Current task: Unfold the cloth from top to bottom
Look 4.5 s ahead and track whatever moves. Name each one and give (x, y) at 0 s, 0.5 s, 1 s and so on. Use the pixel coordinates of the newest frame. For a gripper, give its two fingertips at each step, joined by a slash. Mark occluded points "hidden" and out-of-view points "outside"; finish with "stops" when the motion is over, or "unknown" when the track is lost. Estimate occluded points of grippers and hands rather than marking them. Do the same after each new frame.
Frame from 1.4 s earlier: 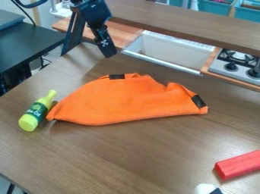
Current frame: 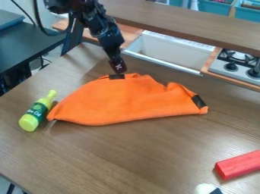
black robot gripper: (121, 73)/(118, 60) (119, 79)/(116, 66) (118, 82)/(116, 70) (118, 83)/(117, 75) (118, 83)/(118, 79) (121, 81)/(122, 78) (121, 73)/(123, 71) (121, 73)/(123, 71) (123, 79)/(127, 77) (128, 96)/(134, 93)

